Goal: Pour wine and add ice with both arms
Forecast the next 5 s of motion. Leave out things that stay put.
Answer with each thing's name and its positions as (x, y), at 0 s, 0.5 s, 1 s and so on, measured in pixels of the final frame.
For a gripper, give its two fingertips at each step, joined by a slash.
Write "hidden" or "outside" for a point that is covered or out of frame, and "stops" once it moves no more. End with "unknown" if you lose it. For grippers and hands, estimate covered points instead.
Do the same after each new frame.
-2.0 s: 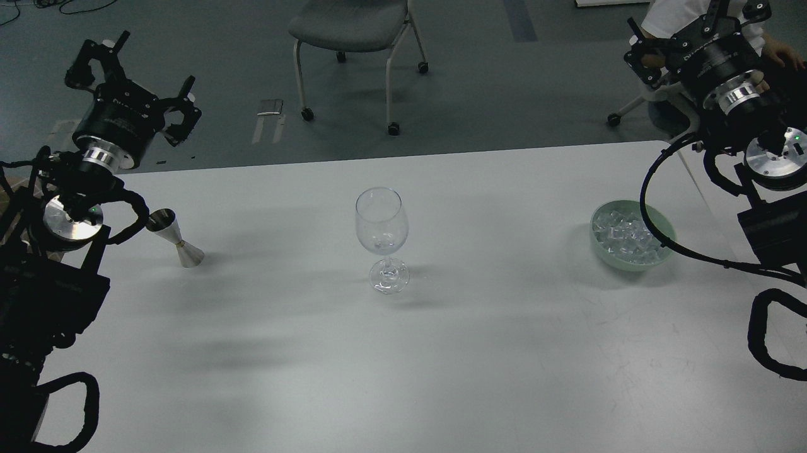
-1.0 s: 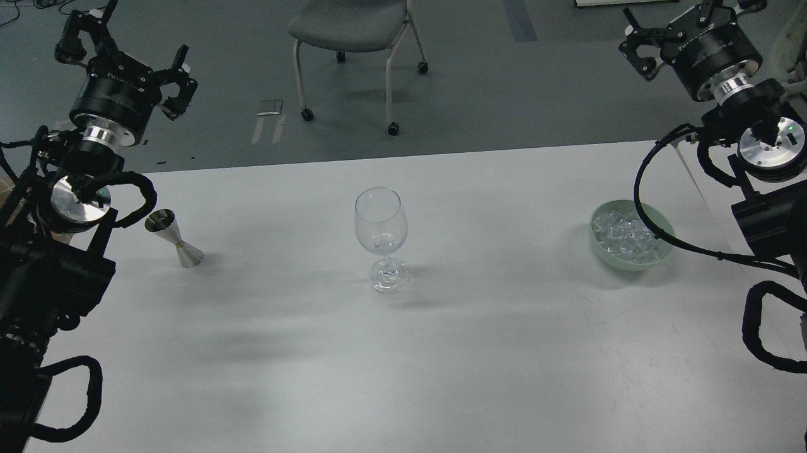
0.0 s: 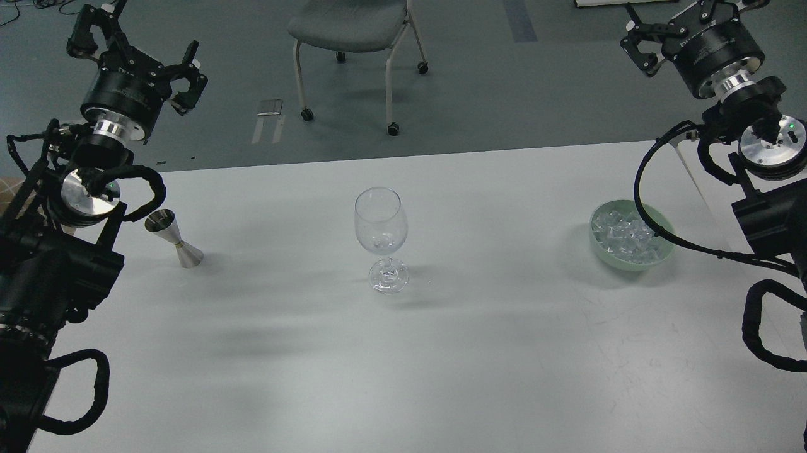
robot's left gripper: outside/(191, 42) (124, 11)/(191, 51) (67, 65)/(143, 94) (45, 123)/(125, 152) (47, 240)/(125, 256) (106, 280)/(165, 286) (143, 255)/(195, 260) (147, 244)/(198, 248) (156, 241)/(187, 244) (158, 230)/(191, 233) (161, 225)/(187, 227)
robot's right gripper: outside/(629, 7) outside/(635, 11) outside/(647, 37) (709, 13)/(645, 59) (718, 37)/(655, 81) (727, 38)/(664, 82) (731, 41)/(668, 84) (730, 42)/(667, 86) (728, 51)/(666, 94) (726, 57)/(665, 99) (725, 58)/(664, 100)

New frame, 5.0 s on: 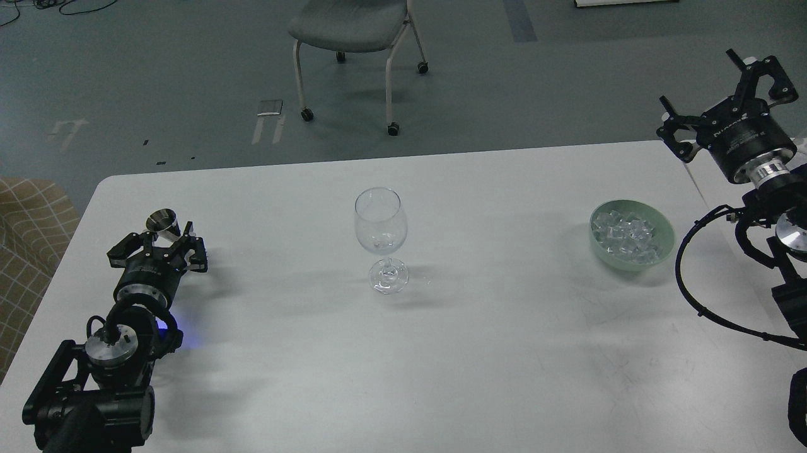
steel jigger: (175, 238) (178, 229) (175, 206) (169, 168) (190, 150) (249, 155) (295, 167) (304, 169) (317, 184) (322, 185) (327, 186)
robot's left gripper: (162, 223)/(187, 225) (166, 219)/(187, 220) (167, 204)/(186, 205) (166, 165)/(180, 167) (168, 141)/(180, 142) (241, 125)/(250, 129) (300, 156)/(309, 162) (311, 156)/(319, 163) (328, 169)/(335, 176) (331, 174)/(337, 182) (331, 178)/(336, 186)
robot's right gripper: (725, 58)/(664, 100) (727, 55)/(666, 98) (728, 58)/(666, 100) (729, 57)/(668, 99) (732, 60)/(671, 102) (741, 63)/(680, 105) (747, 63)/(685, 106) stops

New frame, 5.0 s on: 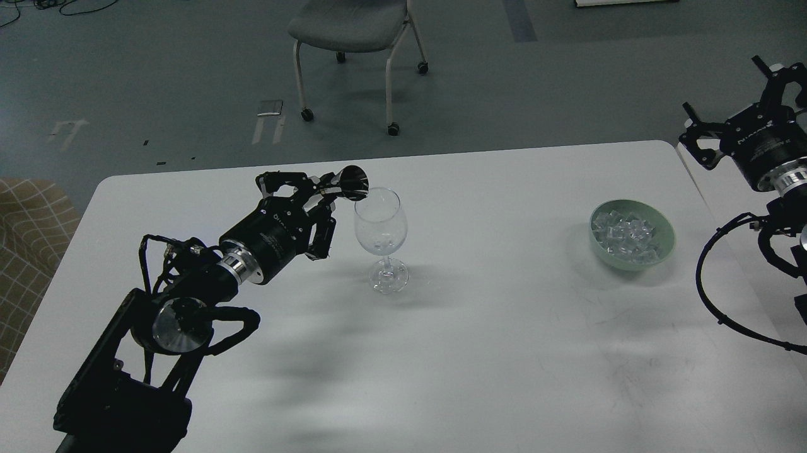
steel jigger: (327, 186) (332, 174) (315, 171) (321, 163) (325, 151) (327, 140) (328, 132) (294, 143) (230, 167) (183, 194) (159, 209)
robot's left gripper: (330, 178)/(336, 187) (335, 163)/(340, 172) (318, 159)/(322, 168) (329, 149)/(332, 159) (325, 137)/(328, 147) (323, 123)/(324, 133) (330, 116)/(330, 125) (319, 130)/(320, 139) (231, 150)/(239, 159) (184, 193)/(194, 198) (165, 214)/(176, 216)
robot's right gripper: (749, 65)/(686, 107) (753, 65)/(689, 106) (754, 65)/(690, 106) (755, 67)/(691, 108) (759, 70)/(695, 111) (766, 68)/(700, 109) (766, 69)/(700, 109) (772, 70)/(706, 110) (770, 85)/(705, 124) (803, 88)/(736, 130) outside/(746, 137)

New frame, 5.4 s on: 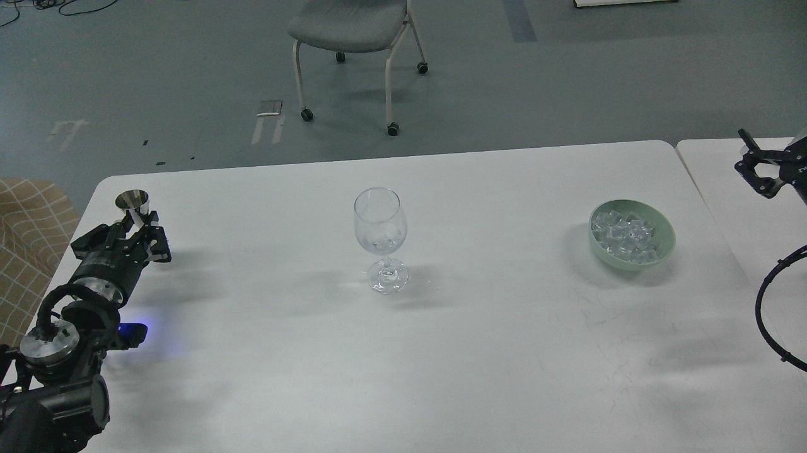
robot's left gripper: (131, 214)/(155, 215) (129, 219)/(155, 220) (118, 214)/(164, 217) (44, 120)/(111, 137) (96, 58)/(159, 97) (80, 50)/(154, 84) (85, 75)/(156, 106) (88, 89)/(157, 119) (90, 98)/(158, 127) stops
robot's right gripper: outside/(743, 133) outside/(743, 133) outside/(740, 132) (787, 88)/(721, 131) (739, 28)/(704, 88) (699, 50)/(727, 86) (635, 149)/(684, 137) (617, 201)/(664, 185) (618, 229)/(654, 215) (622, 241)/(654, 230) (627, 238)/(646, 232)

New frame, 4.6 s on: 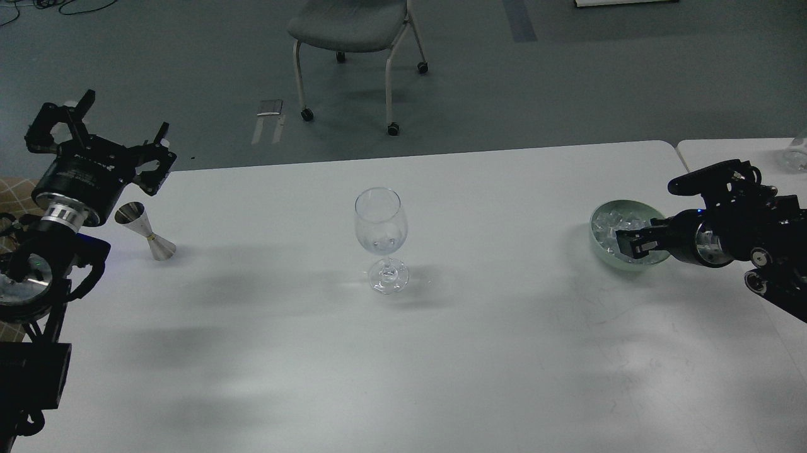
clear ice cube: (636, 232) (636, 232) (640, 198) (566, 99) (458, 117) (382, 160) (375, 168) (380, 221) (383, 237) stops
robot's left gripper: (93, 95)/(161, 125) (94, 98)/(162, 127) (91, 98)/(160, 127) (91, 96)/(159, 126) (76, 91)/(146, 122) (71, 92)/(142, 123) (70, 93)/(141, 123) (71, 95)/(142, 125) (68, 94)/(139, 124) (74, 96)/(145, 126) (87, 106)/(154, 135)
robot's right gripper: (621, 242)/(652, 231) (630, 238)/(646, 232) (638, 213)/(642, 212) (579, 120)/(581, 120) (410, 124)/(411, 124) (363, 174)/(365, 174) (363, 178)/(368, 176) (363, 184)/(387, 173) (356, 164)/(404, 146) outside outside

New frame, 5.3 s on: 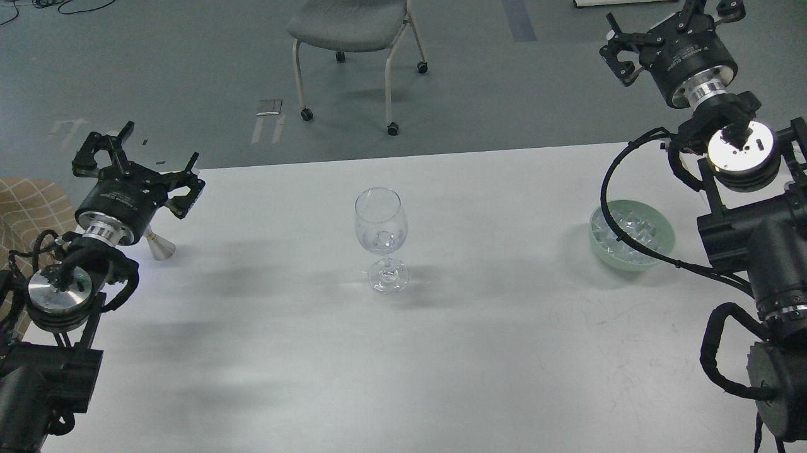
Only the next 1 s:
robot's left gripper: (126, 122)/(187, 151) (162, 116)/(217, 150) unknown
robot's right gripper: outside/(612, 16) (645, 4)/(579, 38) unknown

